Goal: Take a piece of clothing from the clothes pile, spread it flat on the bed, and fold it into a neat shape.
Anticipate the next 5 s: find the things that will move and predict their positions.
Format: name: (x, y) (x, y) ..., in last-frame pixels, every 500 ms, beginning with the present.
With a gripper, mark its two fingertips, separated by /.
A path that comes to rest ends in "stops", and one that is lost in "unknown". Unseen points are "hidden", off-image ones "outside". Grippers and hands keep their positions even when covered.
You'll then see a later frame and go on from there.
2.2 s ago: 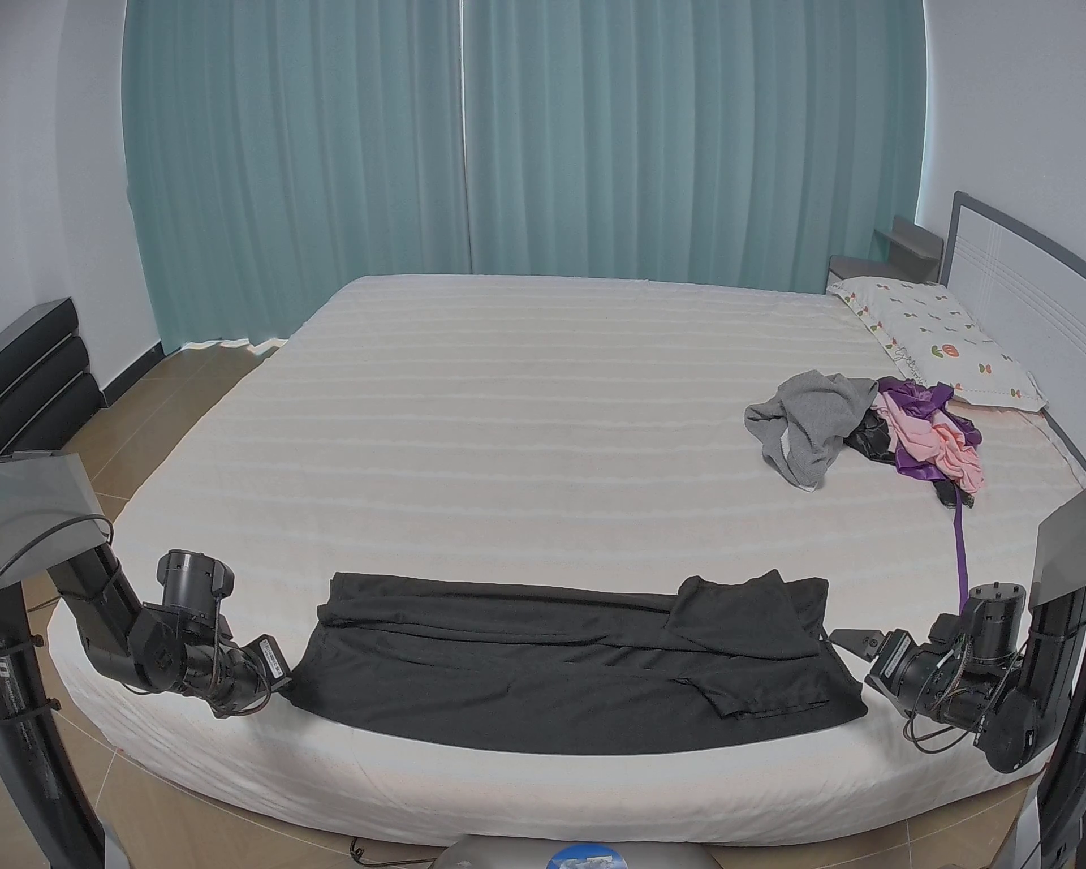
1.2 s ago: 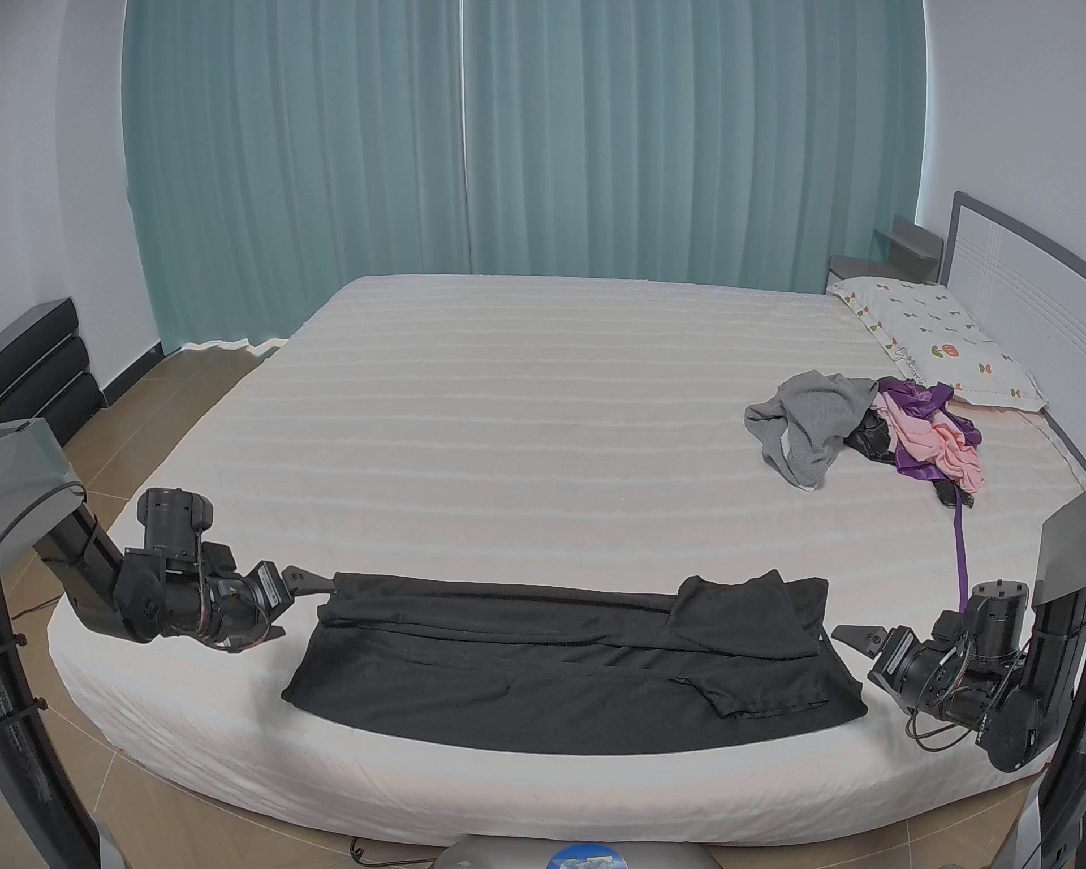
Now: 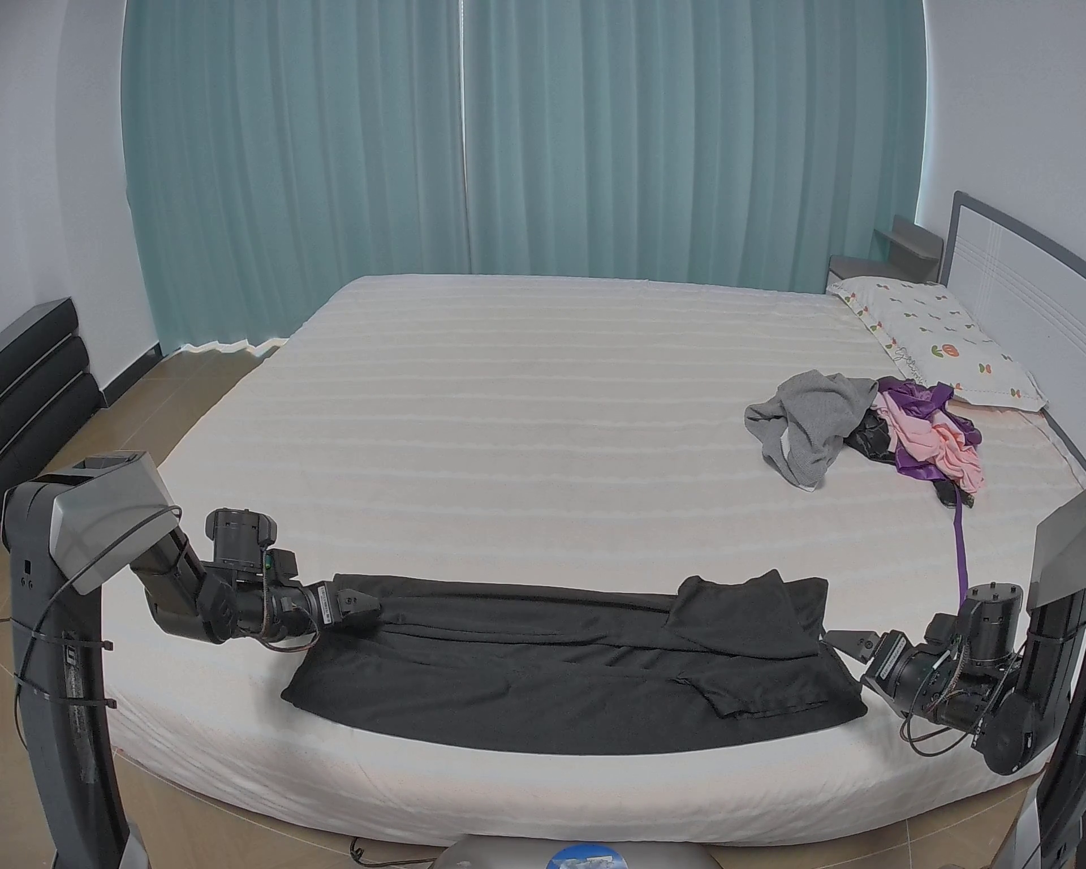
black garment: (577, 664) (577, 664) (577, 658) (577, 641) (571, 630) (553, 630) (528, 632) (487, 636) (465, 645) stops
robot's left gripper: (320, 622)/(374, 607) (345, 625)/(349, 624) (341, 610)/(345, 609) (341, 601)/(345, 599) (352, 590)/(356, 588) (373, 580)/(377, 577) (429, 571)/(434, 569) (510, 552)/(515, 550) (532, 566)/(541, 562) (526, 578)/(596, 540) (505, 539)/(575, 496)

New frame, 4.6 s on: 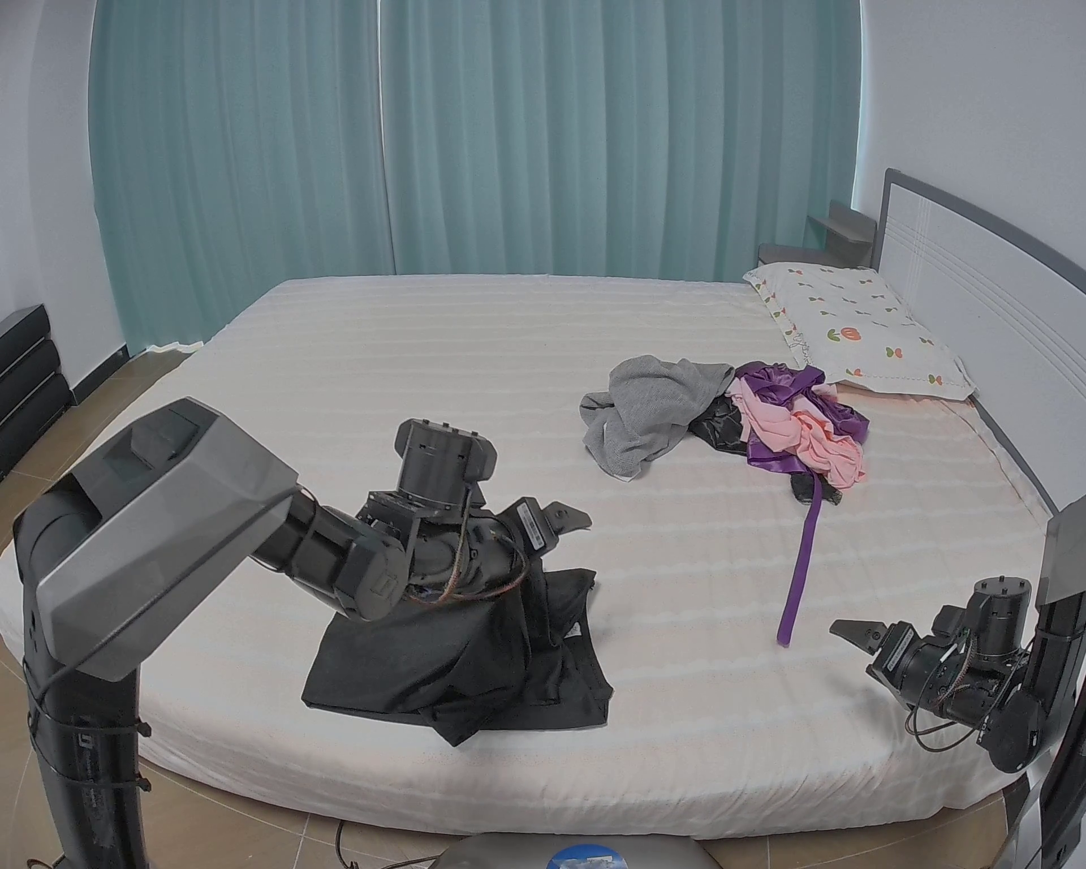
black garment: (462, 647) (462, 648) (462, 650) (459, 649) (503, 648) (578, 649) (616, 652) (631, 653) stops
robot's left gripper: (518, 568)/(585, 525) (512, 543)/(586, 506) (489, 563)/(565, 526) (426, 605)/(474, 541) (388, 612)/(425, 546) (386, 627)/(422, 563) (390, 630)/(427, 568) (396, 637)/(437, 578) (406, 638)/(448, 581) (414, 640)/(459, 587) (414, 642)/(460, 589)
robot's right gripper: (835, 628)/(869, 669) (831, 630)/(866, 670) (830, 631)/(865, 671) (807, 642)/(845, 679) (735, 623)/(781, 655) (711, 590)/(759, 619) (718, 585)/(770, 602) (749, 601)/(752, 602) (771, 557)/(773, 558) (750, 546)/(789, 567) (729, 619)/(773, 632)

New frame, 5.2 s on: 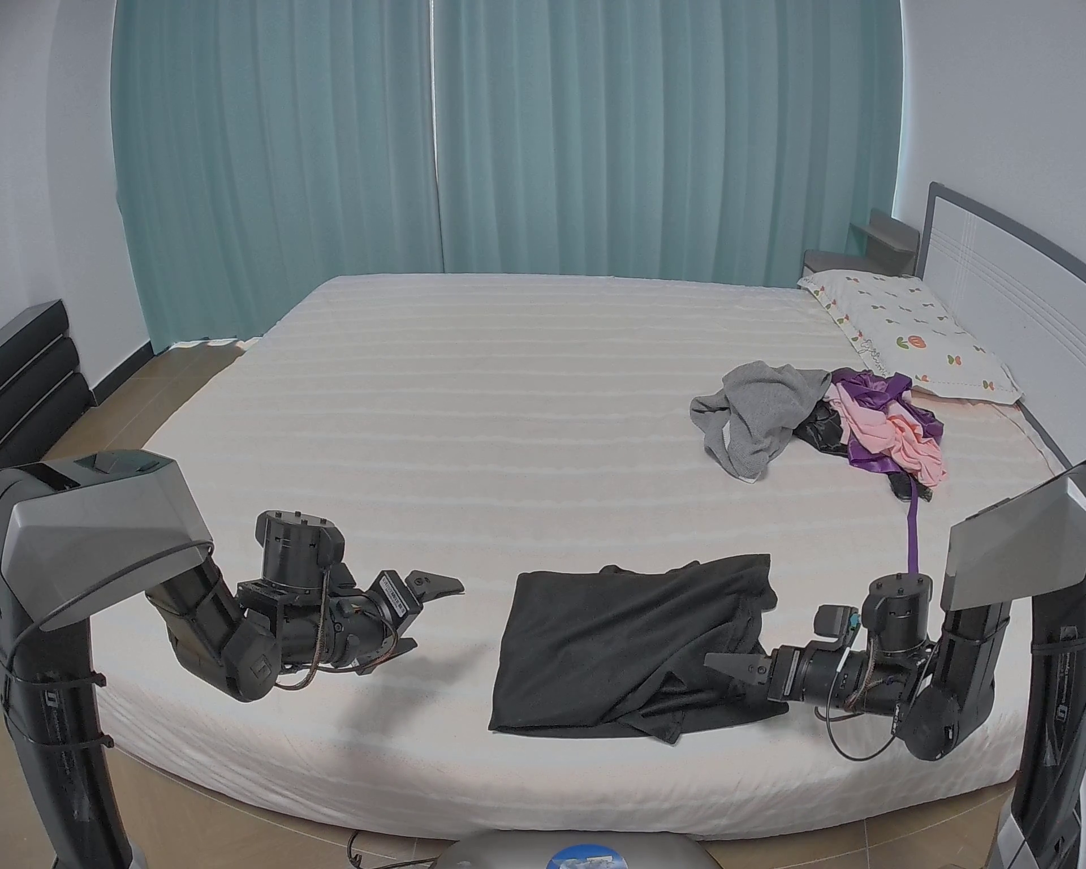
robot's left gripper: (414, 642)/(460, 589) (414, 643)/(460, 590) (415, 643)/(461, 590) (415, 643)/(461, 590) (415, 643)/(461, 590) (415, 643)/(461, 590) (415, 643)/(462, 590) (416, 643)/(462, 590) (422, 637)/(468, 584) (432, 641)/(480, 589) (442, 623)/(490, 571)
robot's right gripper: (711, 656)/(756, 662) (696, 679)/(743, 681) (714, 685)/(720, 685) (727, 677)/(729, 677) (763, 648)/(766, 648) (765, 663)/(792, 658) (735, 720)/(782, 698) (751, 692)/(799, 675) (753, 637)/(797, 638) (750, 624)/(793, 632) (739, 603)/(782, 618)

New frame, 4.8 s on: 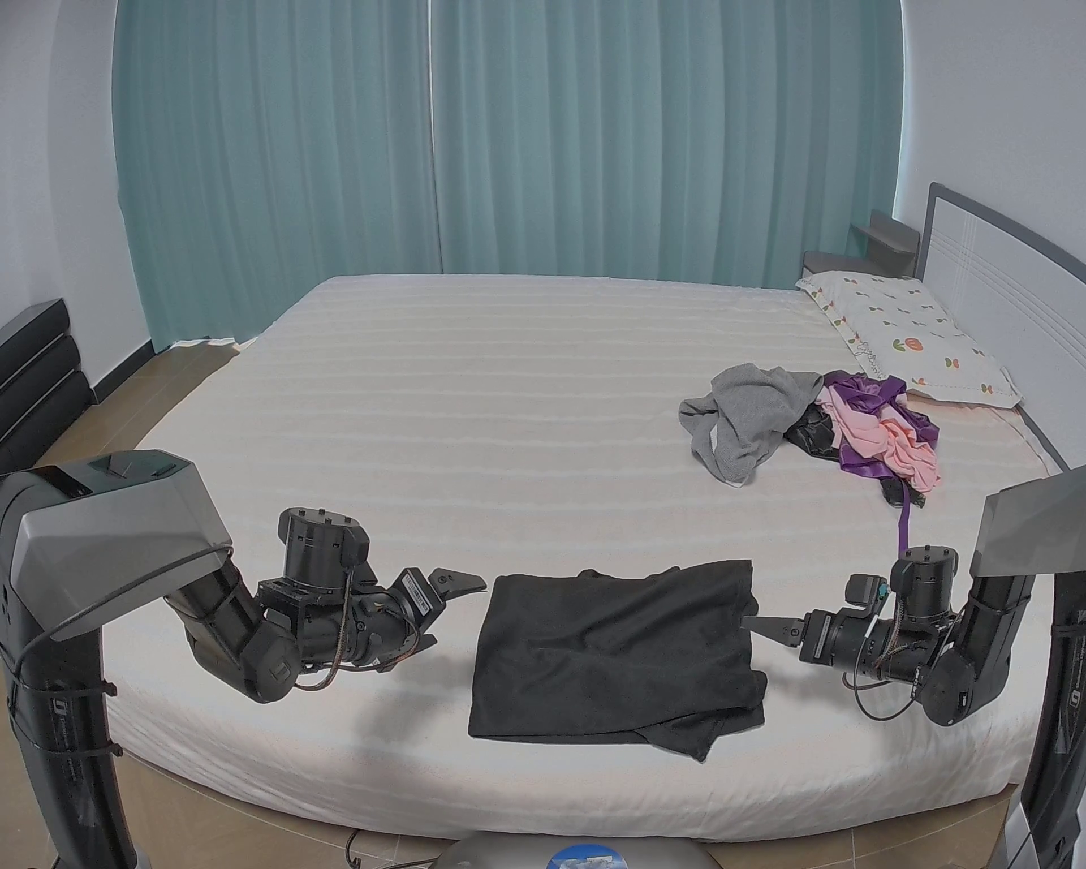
robot's left gripper: (434, 639)/(482, 586) (459, 601)/(513, 561) (494, 597)/(534, 573) (498, 567)/(501, 564) (494, 571)/(498, 568) (487, 571)/(491, 567) (462, 590)/(511, 543) (453, 583)/(500, 534) stops
robot's right gripper: (745, 622)/(788, 632) (722, 589)/(766, 606) (699, 580)/(744, 599) (699, 561)/(744, 583) (719, 572)/(722, 573) (733, 564)/(736, 565) (711, 574)/(760, 597) (703, 658)/(754, 671) (730, 685)/(757, 689) (772, 693)/(775, 693) (781, 694)/(784, 694)

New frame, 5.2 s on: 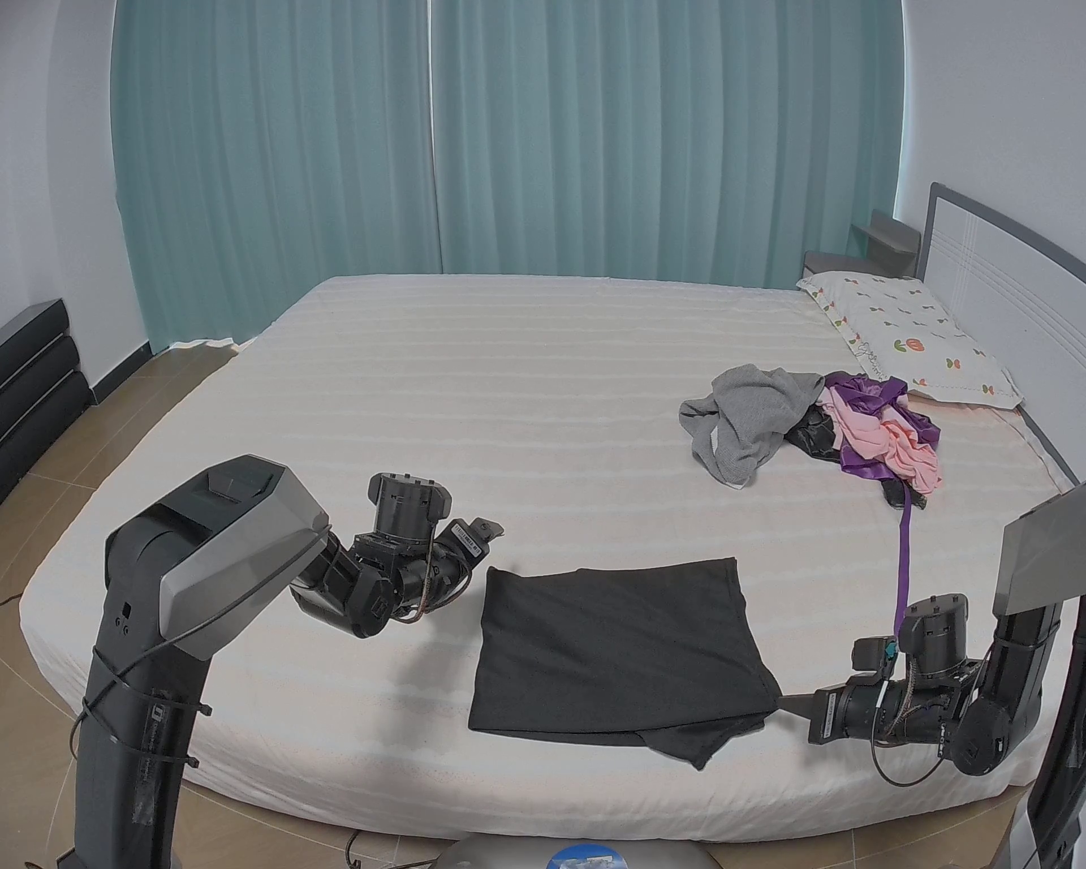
robot's left gripper: (450, 582)/(497, 533) (450, 582)/(498, 533) (451, 582)/(498, 533) (451, 583)/(498, 534) (451, 583)/(498, 534) (451, 583)/(499, 534) (451, 583)/(499, 534) (451, 584)/(498, 535) (451, 585)/(499, 536) (458, 581)/(507, 533) (482, 584)/(533, 540)
robot's right gripper: (782, 701)/(785, 701) (787, 674)/(790, 673) (778, 615)/(781, 614) (775, 583)/(778, 582) (780, 681)/(782, 679) (789, 723)/(791, 721) (765, 701)/(811, 679) (722, 572)/(768, 583) (715, 559)/(742, 570) (746, 544)/(749, 545) (750, 538)/(753, 539)

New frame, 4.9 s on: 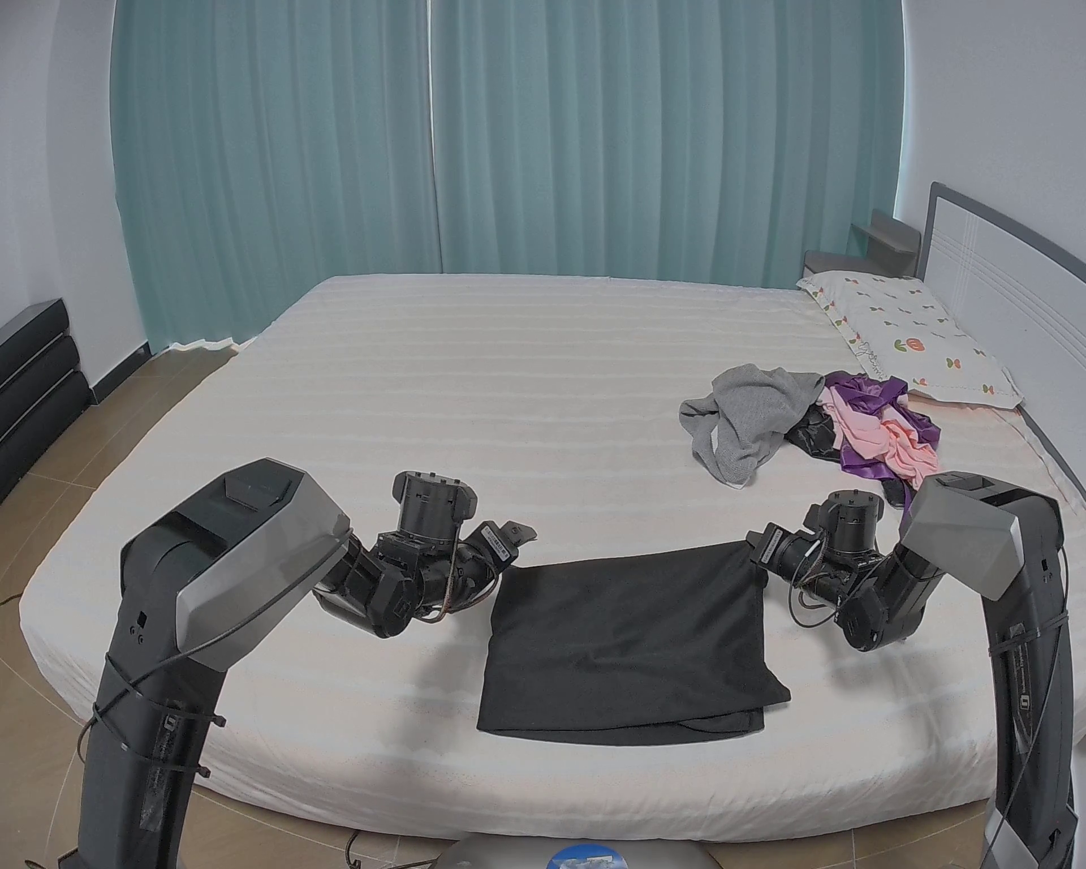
robot's left gripper: (480, 583)/(530, 536) (506, 577)/(524, 563) (495, 564)/(498, 561) (491, 565)/(496, 560) (466, 583)/(514, 533) (446, 616)/(494, 562) (435, 639)/(487, 585) (430, 664)/(491, 619) (433, 661)/(493, 616) (435, 665)/(496, 621) (446, 672)/(510, 632)
robot's right gripper: (751, 536)/(753, 538) (745, 542)/(748, 544) (745, 540)/(748, 541) (737, 540)/(745, 544) (733, 551)/(781, 574) (753, 658)/(802, 688) (761, 677)/(786, 694) (783, 688)/(785, 690) (751, 661)/(796, 694) (776, 693)/(779, 695) (779, 704)/(781, 706)

